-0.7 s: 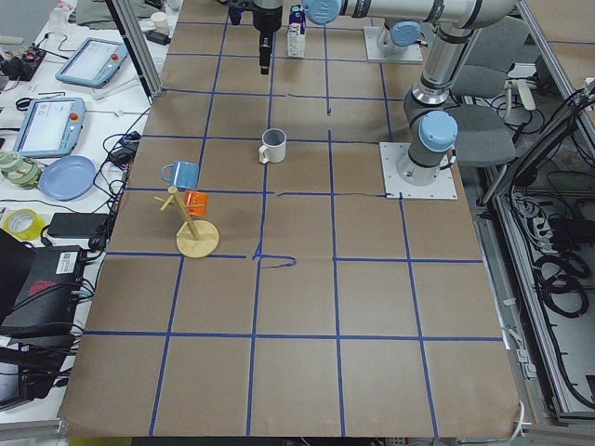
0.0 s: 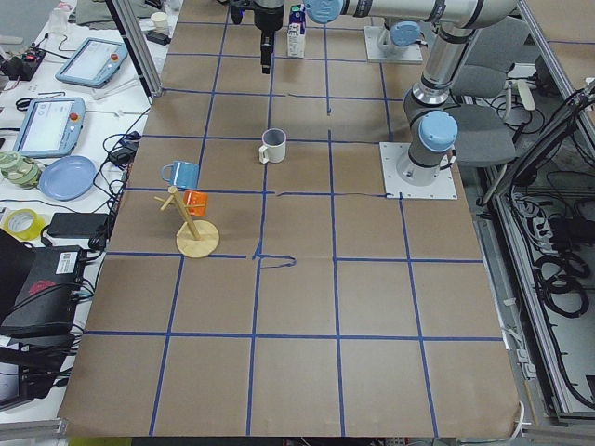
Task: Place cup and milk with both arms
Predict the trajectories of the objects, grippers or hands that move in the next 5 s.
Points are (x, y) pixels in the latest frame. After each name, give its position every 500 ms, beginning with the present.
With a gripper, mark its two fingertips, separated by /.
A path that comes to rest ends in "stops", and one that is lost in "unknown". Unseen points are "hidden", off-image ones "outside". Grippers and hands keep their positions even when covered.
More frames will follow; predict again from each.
white mug: (273, 146) (273, 146) (273, 146) (273, 146) (273, 146) (273, 146) (273, 146) (272, 139) (269, 131) (267, 119) (263, 90)
left gripper: (266, 73)/(266, 68) (266, 75)/(266, 69) (267, 76)/(267, 70) (266, 77)/(266, 71) (265, 84)/(265, 78) (268, 112)/(268, 106) (271, 141)/(271, 134) (270, 137)/(270, 131) (269, 127)/(269, 123) (267, 113)/(267, 110) (263, 83)/(263, 80)

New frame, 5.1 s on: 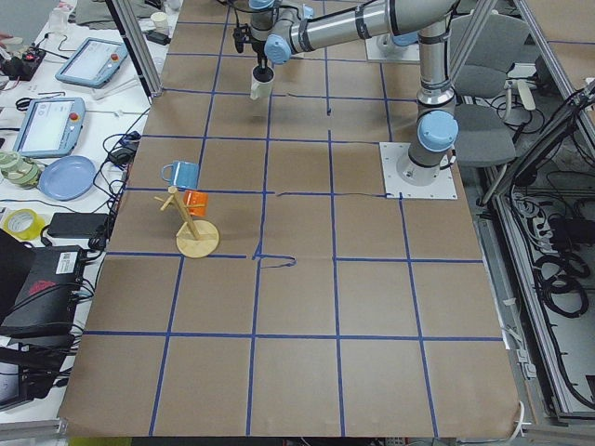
blue and white milk carton: (297, 33) (297, 33) (297, 33) (296, 32) (292, 30) (288, 28) (283, 28) (270, 43) (259, 56) stops
left gripper: (262, 76)/(262, 72) (261, 78)/(262, 74) (257, 79)/(258, 75) (251, 78)/(252, 73) (256, 73)/(258, 68) (262, 68)/(263, 63) stops
right gripper: outside (297, 10)/(297, 4) (297, 11)/(297, 5) (296, 13)/(296, 7) (292, 11)/(292, 5) (288, 8)/(288, 3) (283, 9)/(283, 4) (270, 24)/(270, 19) (258, 39)/(258, 33) (258, 42)/(258, 35) outside

